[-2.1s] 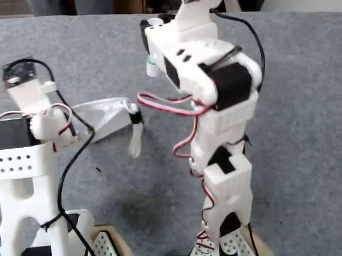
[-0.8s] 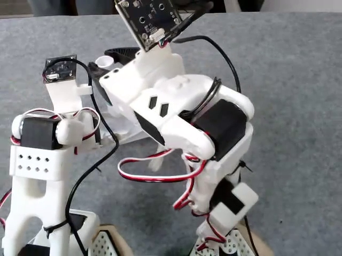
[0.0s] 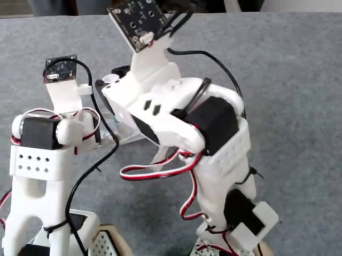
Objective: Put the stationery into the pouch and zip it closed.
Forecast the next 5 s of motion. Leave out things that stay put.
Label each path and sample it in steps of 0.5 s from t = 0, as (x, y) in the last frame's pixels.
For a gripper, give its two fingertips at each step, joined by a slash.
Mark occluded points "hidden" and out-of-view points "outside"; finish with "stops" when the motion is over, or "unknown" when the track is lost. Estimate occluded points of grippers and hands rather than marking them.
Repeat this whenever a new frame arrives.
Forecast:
white marker with green band: (118, 105) (118, 106) (123, 115) (126, 123) (127, 128) (124, 126) (117, 131) (115, 134) (115, 136) stops
right gripper: (98, 82)/(113, 71) (100, 83)/(114, 72) (107, 97)/(121, 86) (114, 110)/(126, 98) (117, 117)/(130, 104) (118, 114)/(138, 101) (111, 123)/(123, 106) (110, 129)/(120, 111) (112, 132)/(122, 115) (114, 136)/(124, 120) (129, 124)/(137, 113)

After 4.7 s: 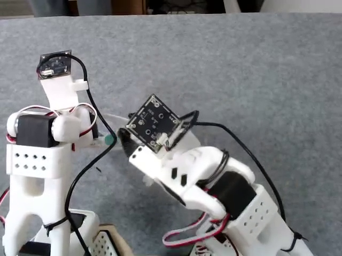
translucent white zipper pouch: (113, 132) (113, 130) (112, 130) (113, 130) (113, 129) (113, 129) (113, 129) (113, 128) (112, 127) (112, 126) (111, 124)
left gripper: (123, 125)/(73, 129) (122, 124)/(72, 129) (121, 124)/(71, 129) (121, 124)/(71, 129) (121, 124)/(71, 129) (121, 123)/(71, 129) (121, 123)/(71, 128) (121, 123)/(71, 128) (120, 122)/(71, 128) (120, 120)/(70, 127) (119, 119)/(69, 127)
right gripper: (120, 130)/(130, 115) (136, 119)/(143, 111) (149, 121)/(153, 116) (156, 137)/(163, 129) (159, 145)/(171, 132) (154, 146)/(167, 131) (148, 148)/(162, 132) (142, 152)/(156, 133) (144, 144)/(156, 129) (149, 132)/(157, 123) (153, 121)/(159, 117)

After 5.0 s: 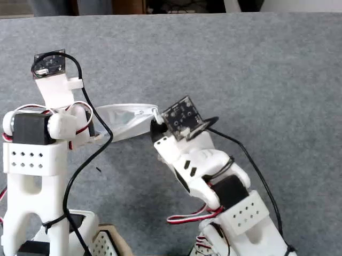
translucent white zipper pouch: (111, 124) (112, 125) (114, 126) (127, 126) (136, 134) (147, 125) (150, 129) (148, 141) (146, 153) (147, 159) (165, 159)
pen with blue cap: hidden hidden hidden (138, 131) (150, 141) (141, 127) (139, 131) (140, 148) (142, 164) (144, 175) (165, 182)
left gripper: (119, 119)/(69, 127) (121, 120)/(71, 127) (122, 121)/(72, 127) (127, 122)/(75, 124) (127, 124)/(74, 124) (120, 95)/(62, 113) (119, 89)/(60, 112) (121, 99)/(63, 116) (123, 109)/(66, 120) (124, 113)/(68, 122) (124, 114)/(68, 122)
right gripper: (153, 121)/(159, 117) (158, 120)/(163, 116) (162, 119)/(167, 115) (169, 114)/(174, 109) (172, 113)/(176, 108) (177, 110)/(181, 106) (178, 110)/(182, 105) (175, 110)/(179, 105) (173, 111)/(177, 106) (173, 107)/(177, 102) (174, 105)/(178, 99)

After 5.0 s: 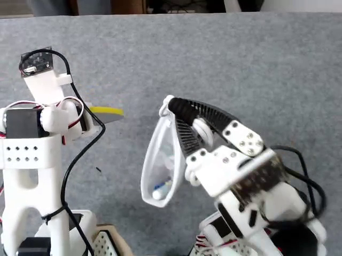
translucent white zipper pouch: (165, 159) (148, 151) (150, 144) (153, 137) (156, 130) (123, 153) (124, 171) (134, 164) (134, 145) (134, 126) (146, 161)
white marker with green band: (168, 156) (148, 141) (154, 134) (159, 127) (165, 119) hidden (145, 164) hidden hidden hidden hidden
pen with blue cap: (165, 182) (143, 166) (147, 159) (151, 153) (156, 146) (125, 166) (118, 173) (125, 162) (128, 143) (131, 125) hidden
left gripper: (124, 114)/(68, 122) (126, 123)/(67, 122) (118, 124)/(61, 123) (111, 125)/(54, 124) (104, 126)/(47, 126) (106, 130)/(49, 129) (106, 130)/(49, 129) (107, 129)/(51, 128) (110, 129)/(53, 128) (112, 129)/(55, 128) (123, 116)/(66, 121)
right gripper: (174, 105)/(178, 99) (155, 106)/(159, 101) (162, 98)/(166, 92) (169, 89)/(174, 83) (176, 81)/(181, 75) (142, 108)/(146, 103) (157, 140)/(161, 135) (168, 142)/(172, 137) (159, 128)/(163, 122) (150, 113)/(154, 108) (144, 139)/(149, 132)

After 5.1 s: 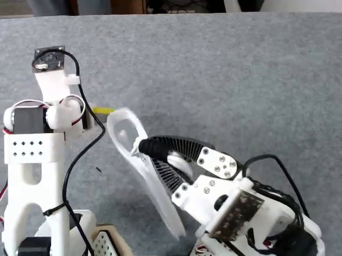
translucent white zipper pouch: (149, 171) (164, 182) (179, 164) (167, 148) (155, 132) (153, 130) (161, 151) (163, 157) (162, 153) (162, 149) (162, 149)
left gripper: (125, 113)/(68, 119) (153, 125)/(100, 118) (173, 143)/(122, 127) (162, 142)/(110, 126) (150, 140)/(98, 125) (149, 128)/(92, 116) (153, 106)/(94, 106) (151, 110)/(92, 109) (148, 115)/(87, 110) (149, 120)/(86, 111) (160, 128)/(99, 113)
right gripper: (143, 146)/(148, 139) (152, 136)/(157, 129) (154, 131)/(159, 124) (159, 114)/(165, 108) (164, 97)/(170, 91) (167, 95)/(173, 89) (169, 108)/(175, 102) (157, 105)/(162, 99) (158, 97)/(164, 91) (159, 90)/(165, 85) (161, 89)/(167, 84)

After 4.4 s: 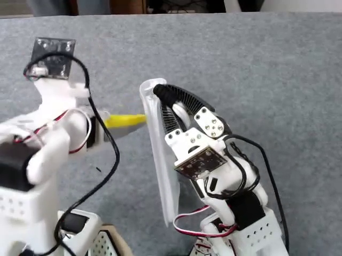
translucent white zipper pouch: (162, 149) (162, 149) (163, 149) (164, 150) (166, 147) (166, 147) (156, 131) (155, 133) (147, 125) (154, 141) (160, 156)
white marker with green band: hidden hidden hidden hidden (173, 172) (172, 172) hidden (169, 154) (165, 143) hidden hidden
left gripper: (146, 118)/(83, 111) (157, 126)/(96, 112) (169, 134)/(110, 114) (178, 141)/(121, 114) (164, 141)/(105, 116) (173, 141)/(113, 116) (175, 138)/(118, 115) (162, 125)/(103, 108) (161, 124)/(102, 108) (157, 121)/(98, 109) (153, 118)/(94, 109)
right gripper: (159, 90)/(165, 85) (161, 89)/(167, 84) (163, 89)/(168, 83) (165, 88)/(170, 83) (163, 90)/(169, 83) (163, 90)/(169, 83) (164, 88)/(171, 82) (164, 88)/(172, 82) (165, 100)/(173, 91) (166, 108)/(173, 100) (166, 116)/(173, 109)

